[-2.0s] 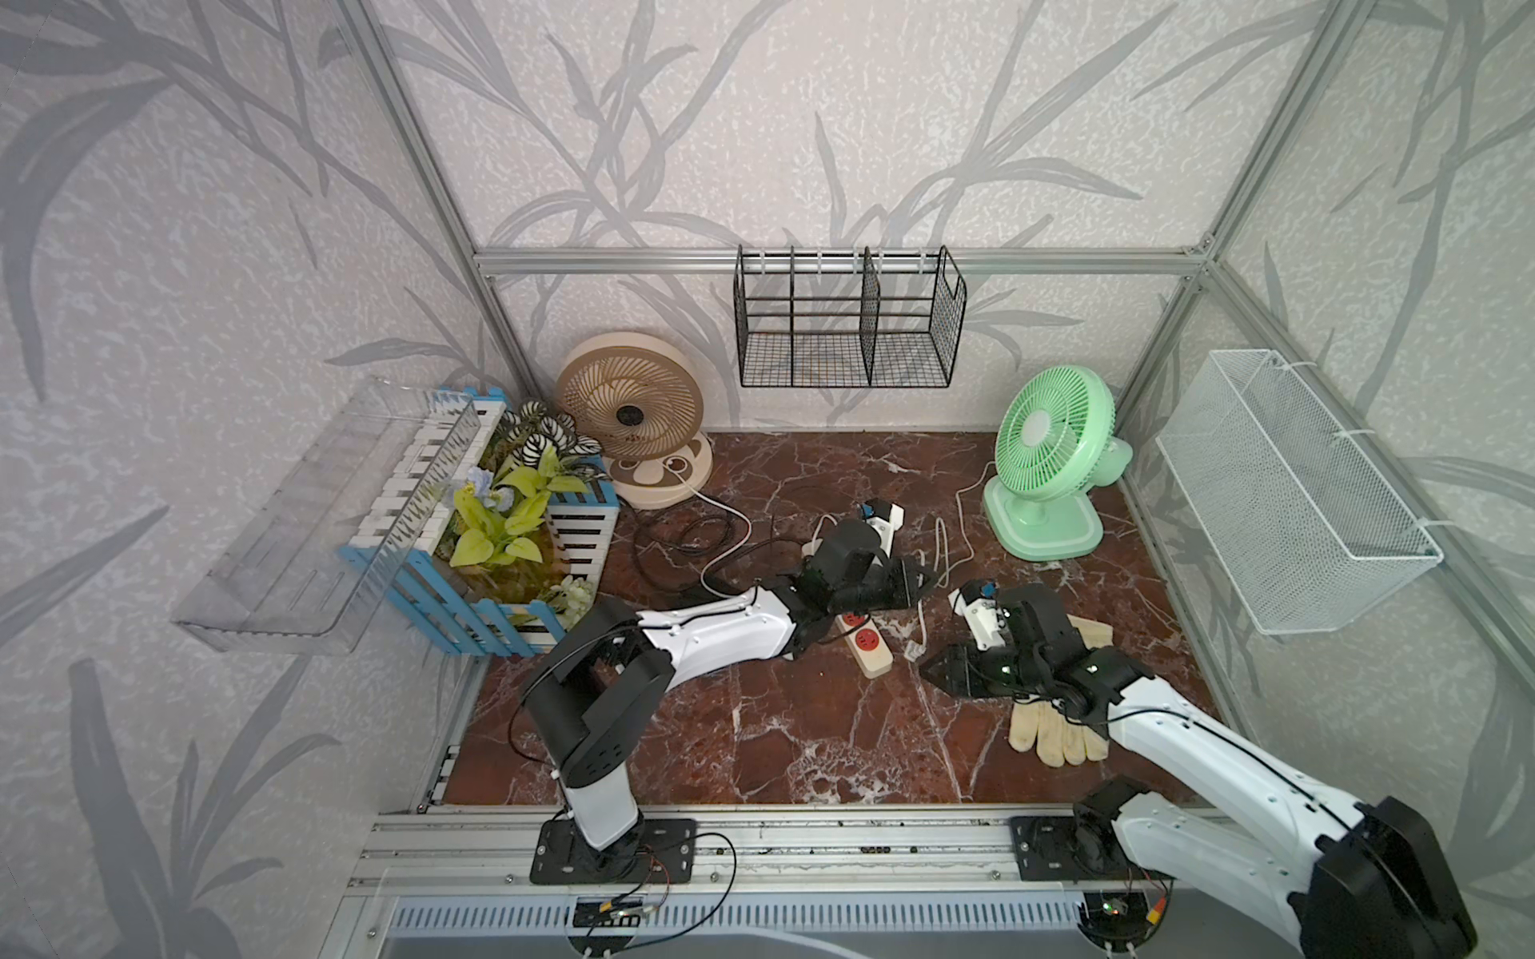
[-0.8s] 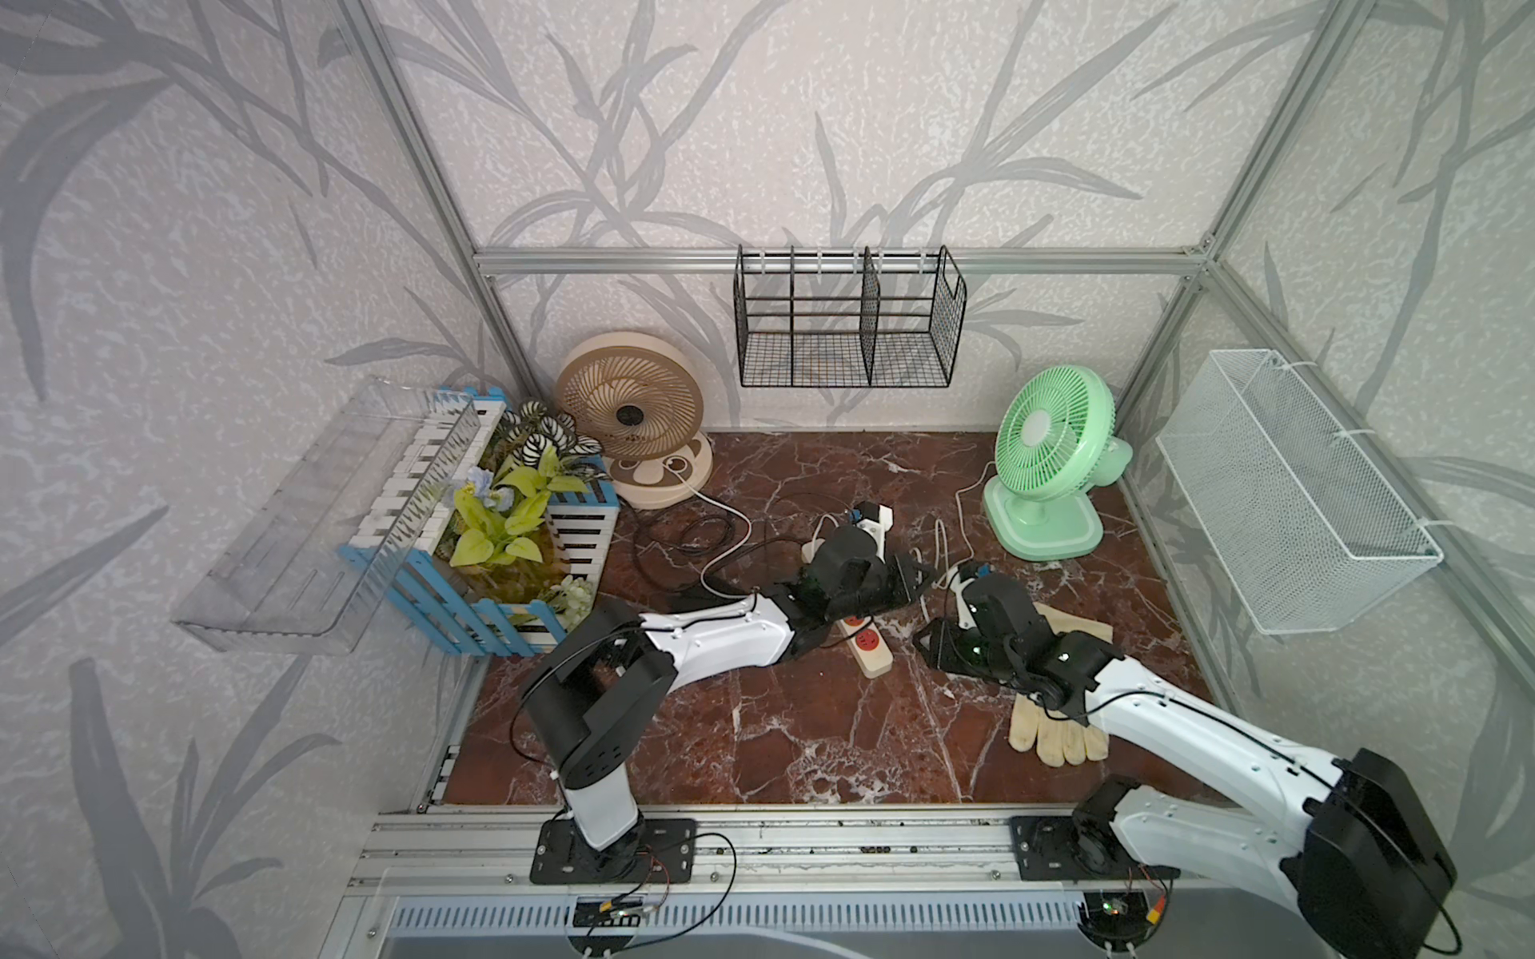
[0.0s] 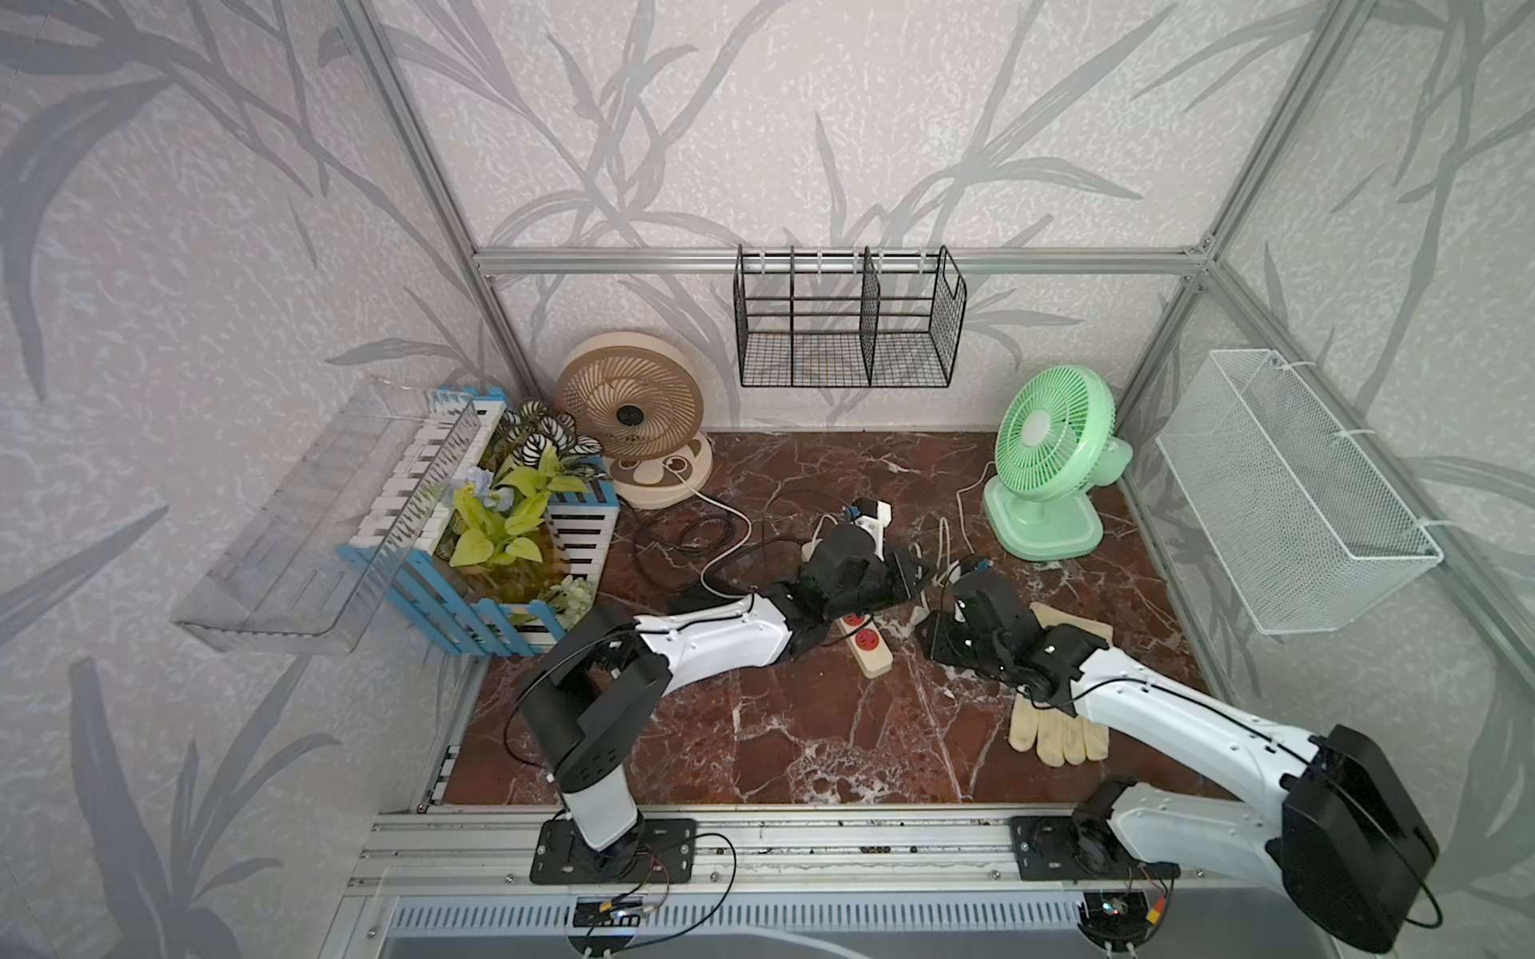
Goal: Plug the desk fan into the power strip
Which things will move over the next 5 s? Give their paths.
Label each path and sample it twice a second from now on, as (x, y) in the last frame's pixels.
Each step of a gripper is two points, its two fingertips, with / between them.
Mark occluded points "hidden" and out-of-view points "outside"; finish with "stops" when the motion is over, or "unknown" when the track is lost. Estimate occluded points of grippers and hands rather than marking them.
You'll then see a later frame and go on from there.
robot's left gripper: (934, 571)/(936, 570) (933, 570)/(935, 569) (932, 571)/(934, 570) (930, 570)/(932, 569) (919, 567)/(920, 565) (912, 560)/(914, 559) (909, 562)/(911, 560) (908, 562)/(910, 560) (910, 562)/(912, 560) (951, 526)/(974, 516) (960, 506)/(986, 499)
robot's right gripper: (916, 629)/(935, 634) (913, 623)/(933, 628) (918, 618)/(940, 623) (923, 615)/(957, 623) (915, 612)/(971, 623) (913, 615)/(951, 619) (907, 614)/(935, 618) (908, 620)/(930, 624) (914, 626)/(923, 628) (964, 620)/(971, 623) (931, 601)/(936, 603)

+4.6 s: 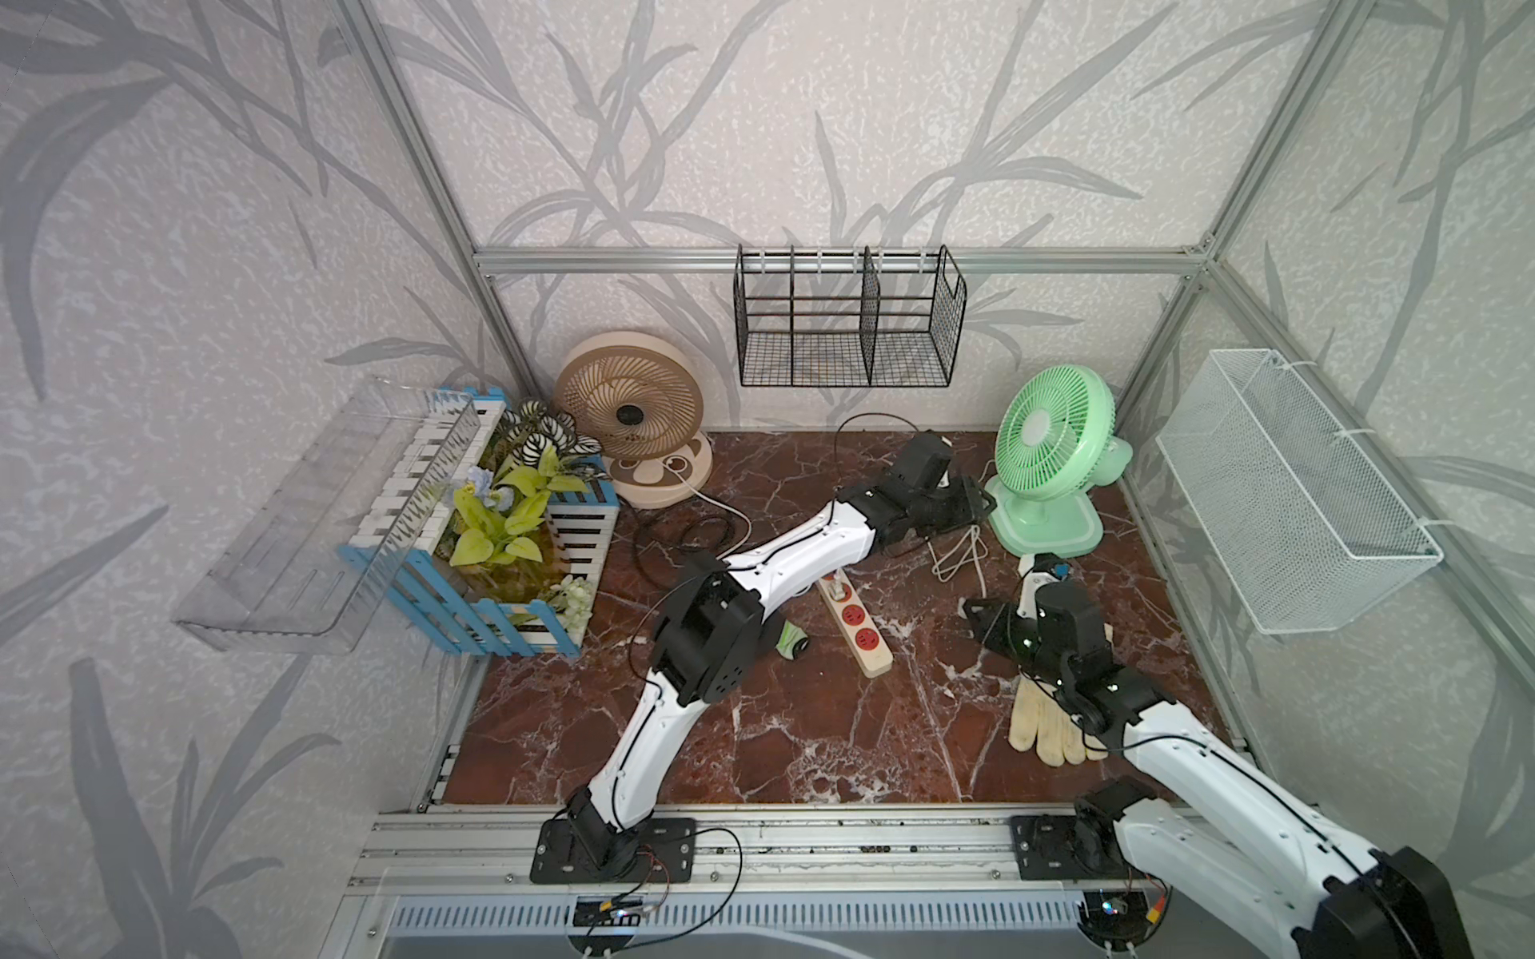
white fan cord with plug: (962, 551) (952, 545) (942, 544) (934, 540) (927, 537) (920, 535) (913, 533) stops
robot's left gripper: (966, 511)/(993, 501) (946, 514)/(975, 508) (930, 528)/(964, 525) (919, 534)/(959, 533) (896, 533)/(950, 538) (872, 518)/(930, 533) (834, 500)/(895, 512) (738, 528)/(799, 521) (666, 588)/(724, 569) (648, 588)/(706, 566) (646, 588)/(705, 566)
robot's right gripper: (965, 605)/(971, 608) (915, 608)/(920, 610) (881, 637)/(887, 636) (874, 633)/(880, 631) (866, 626)/(873, 624) (870, 629)/(876, 627) (866, 632)/(873, 630) (860, 634)/(868, 630) (862, 637)/(869, 633) (863, 645)/(871, 641) (861, 649)/(869, 646)

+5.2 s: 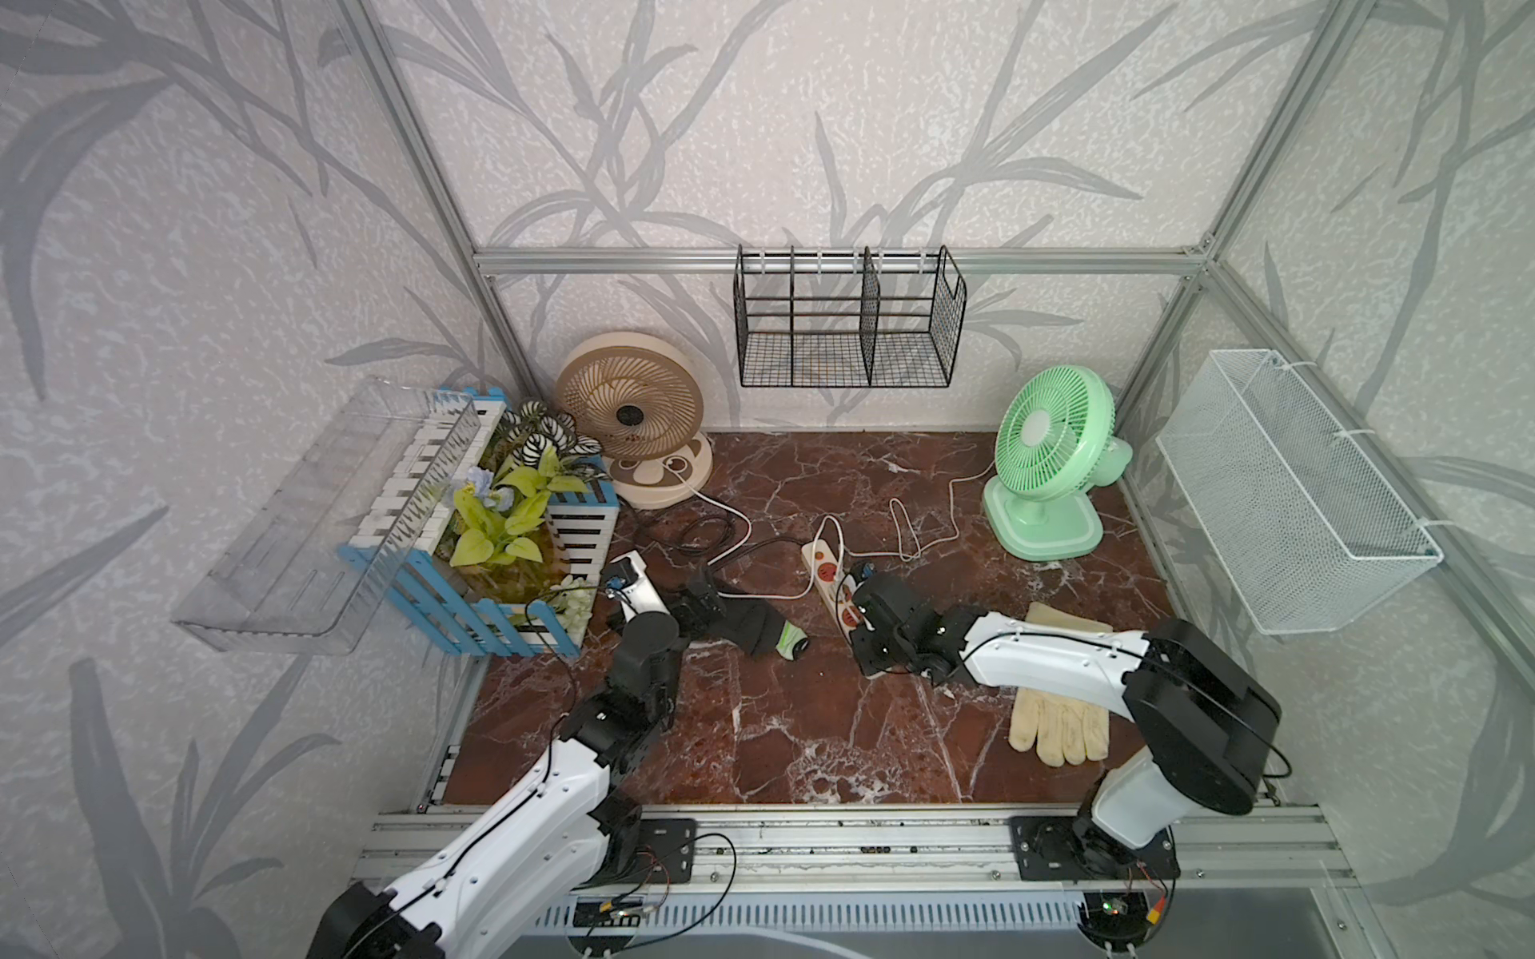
robot's left gripper: (644, 587)/(703, 564) (644, 588)/(702, 566) (652, 589)/(710, 569) (667, 589)/(724, 573) (668, 585)/(726, 570) (677, 584)/(734, 572) (707, 582)/(761, 574) (692, 579)/(753, 569) (640, 574)/(703, 559) (596, 578)/(659, 559) (588, 574)/(651, 557)
robot's right gripper: (861, 649)/(869, 646) (860, 649)/(868, 646) (854, 647)/(869, 642) (852, 678)/(888, 665) (853, 675)/(883, 671) (848, 674)/(877, 670) (893, 664)/(930, 641) (951, 608)/(1007, 596) (1035, 571)/(1088, 591) (1060, 576)/(1115, 603) (1055, 580)/(1111, 606)

